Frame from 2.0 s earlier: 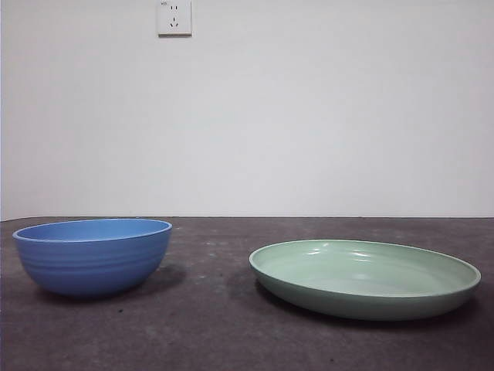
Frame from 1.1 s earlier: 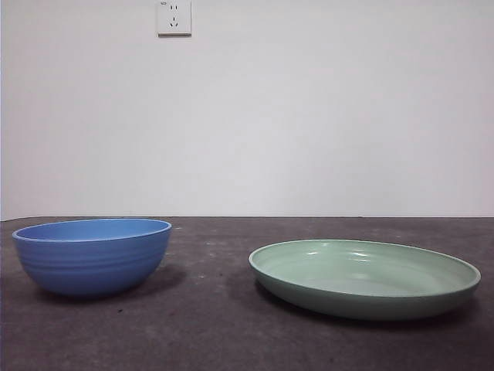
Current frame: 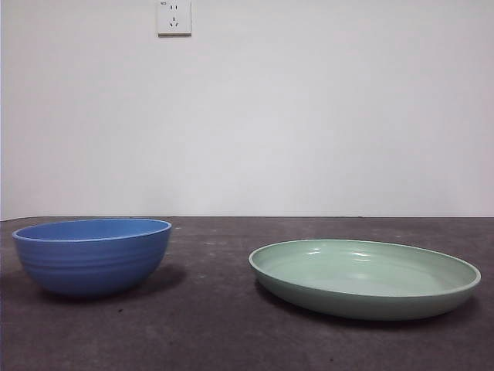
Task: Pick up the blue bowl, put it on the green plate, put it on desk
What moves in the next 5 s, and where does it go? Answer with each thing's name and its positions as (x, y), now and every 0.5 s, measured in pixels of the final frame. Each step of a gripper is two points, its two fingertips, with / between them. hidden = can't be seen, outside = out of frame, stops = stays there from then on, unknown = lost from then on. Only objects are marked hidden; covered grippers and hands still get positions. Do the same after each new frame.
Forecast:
blue bowl: (92, 257) (92, 257) (92, 257) (92, 257) (92, 257) (92, 257) (93, 256) (101, 248) (175, 169) (286, 163) (358, 212)
left black gripper: outside outside outside (0, 50)/(39, 21) (0, 156)/(64, 130) (1, 242)/(76, 220) (11, 273)/(67, 257) (36, 250)/(53, 248) (117, 165)/(125, 166) (226, 161)/(234, 161) (292, 207)/(299, 208)

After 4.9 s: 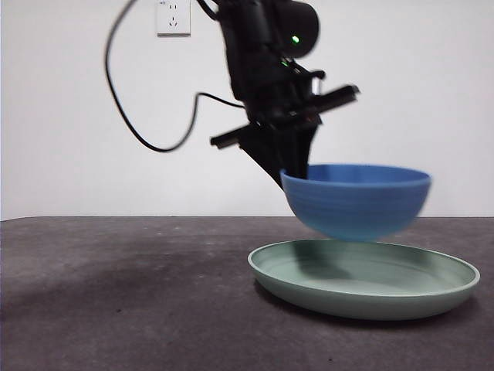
blue bowl: (356, 202) (364, 251) (362, 252) (361, 253) stops
left black gripper: (291, 198)/(298, 198) (296, 242)/(305, 243) (275, 185)/(334, 170) outside outside outside outside outside outside outside outside
right black gripper: outside outside outside outside outside outside outside outside (472, 196)/(492, 210) (445, 249)/(492, 261) (432, 261)/(486, 270)

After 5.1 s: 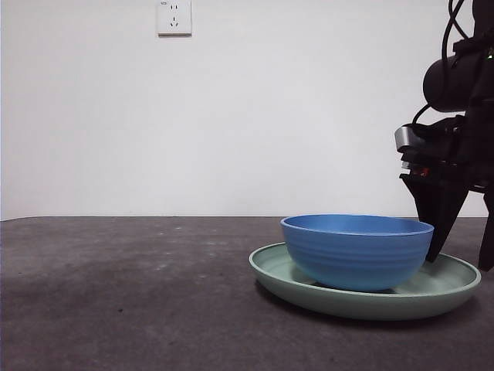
blue bowl: (357, 253) (357, 253) (354, 250) (309, 201) (216, 223) (219, 250) stops
green plate: (364, 279) (364, 279) (363, 277) (322, 225) (225, 250) (227, 277) stops
right black gripper: (431, 262)/(484, 271) (432, 274)/(457, 275) (433, 272)/(443, 272) (393, 210)/(401, 209) (308, 234)/(316, 233) (310, 251)/(323, 254) (334, 144)/(391, 168) outside outside outside outside

